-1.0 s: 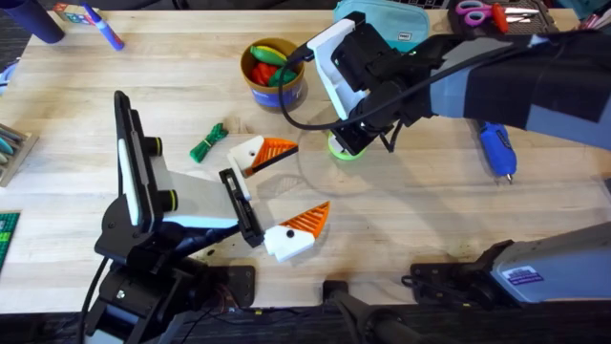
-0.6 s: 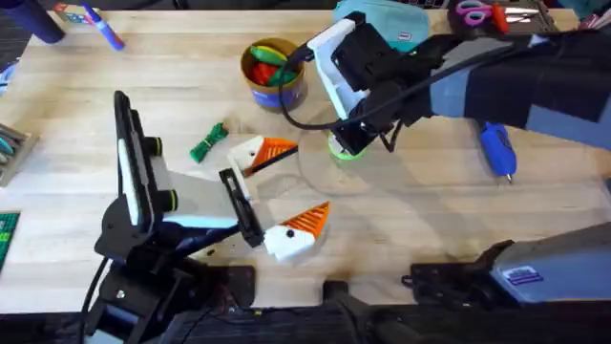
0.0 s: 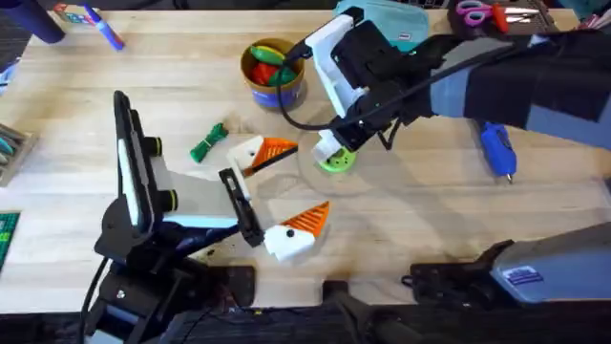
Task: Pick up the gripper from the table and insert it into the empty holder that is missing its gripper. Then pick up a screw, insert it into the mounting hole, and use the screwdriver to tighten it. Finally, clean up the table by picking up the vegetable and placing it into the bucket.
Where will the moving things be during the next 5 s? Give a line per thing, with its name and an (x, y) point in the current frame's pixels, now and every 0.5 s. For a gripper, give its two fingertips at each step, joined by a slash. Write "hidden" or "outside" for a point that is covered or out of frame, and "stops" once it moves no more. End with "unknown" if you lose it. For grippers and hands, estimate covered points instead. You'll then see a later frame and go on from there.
right gripper: (326, 151)/(363, 119) (329, 143)/(371, 108) (322, 167)/(362, 129) (324, 166)/(356, 135) (328, 160)/(350, 139) (333, 153)/(346, 141) (338, 143)/(348, 134) stops

